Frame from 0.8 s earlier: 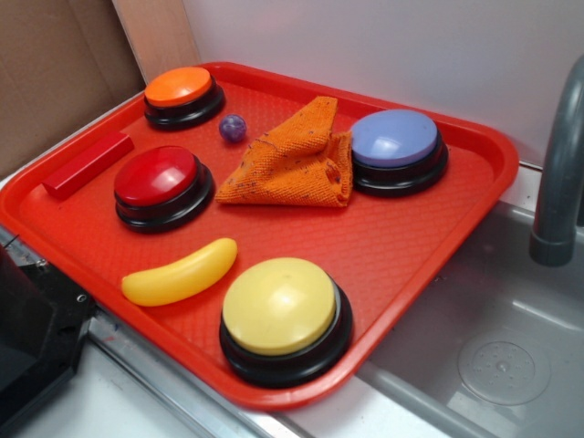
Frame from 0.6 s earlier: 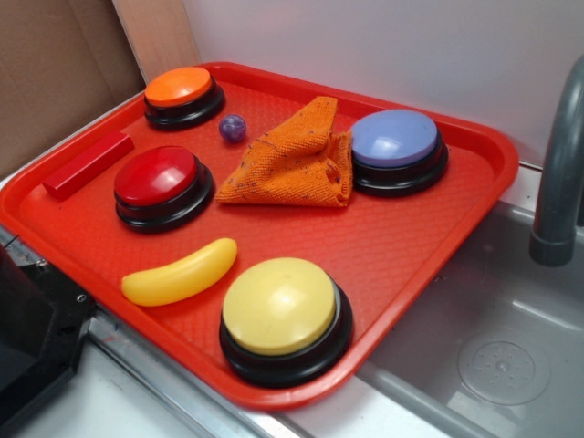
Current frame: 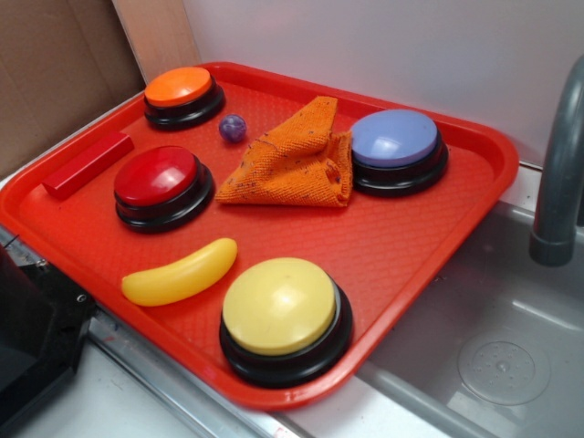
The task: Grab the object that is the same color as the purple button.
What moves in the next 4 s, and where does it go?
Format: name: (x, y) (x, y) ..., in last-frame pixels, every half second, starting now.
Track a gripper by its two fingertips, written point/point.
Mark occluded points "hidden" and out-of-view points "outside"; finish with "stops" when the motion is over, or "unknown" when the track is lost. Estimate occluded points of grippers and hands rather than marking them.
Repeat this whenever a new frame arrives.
small purple ball: (233, 128) (233, 128) (233, 128) (233, 128) (232, 128) (231, 129) (217, 118) hidden hidden
robot's right gripper: outside (144, 11)/(217, 8) (192, 57)/(259, 46) (203, 108)/(266, 99) (204, 129)/(263, 121) (218, 133)/(253, 127) (210, 113)/(244, 106) outside outside

